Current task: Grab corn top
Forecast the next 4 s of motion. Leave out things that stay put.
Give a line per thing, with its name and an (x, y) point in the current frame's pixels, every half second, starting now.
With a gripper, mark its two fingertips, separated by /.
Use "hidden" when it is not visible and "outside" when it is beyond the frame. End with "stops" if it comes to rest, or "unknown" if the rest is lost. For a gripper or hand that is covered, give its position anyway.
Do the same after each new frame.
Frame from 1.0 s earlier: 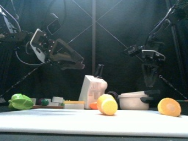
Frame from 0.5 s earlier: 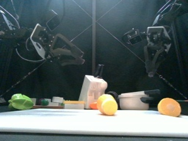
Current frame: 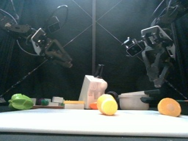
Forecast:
yellow toy corn top: (169, 107) (169, 107) (169, 107) (169, 107) (169, 107) (162, 106) (155, 105) (158, 106) (160, 107)
yellow toy corn bottom: (107, 104) (107, 104) (107, 104) (107, 104) (107, 104) (104, 104) (102, 104) stops
left gripper: (71, 61)/(71, 66) (59, 67)/(60, 66) (56, 66)/(58, 65) (56, 67)/(57, 66) (55, 68)/(56, 67) (55, 69)/(56, 67) stops
right gripper: (152, 81)/(158, 87) (154, 86)/(163, 92) (160, 94)/(174, 99) (157, 99)/(178, 105) (159, 112)/(183, 113) (166, 116)/(179, 114) (164, 108)/(173, 109) (154, 102)/(170, 106) (150, 106)/(170, 109)

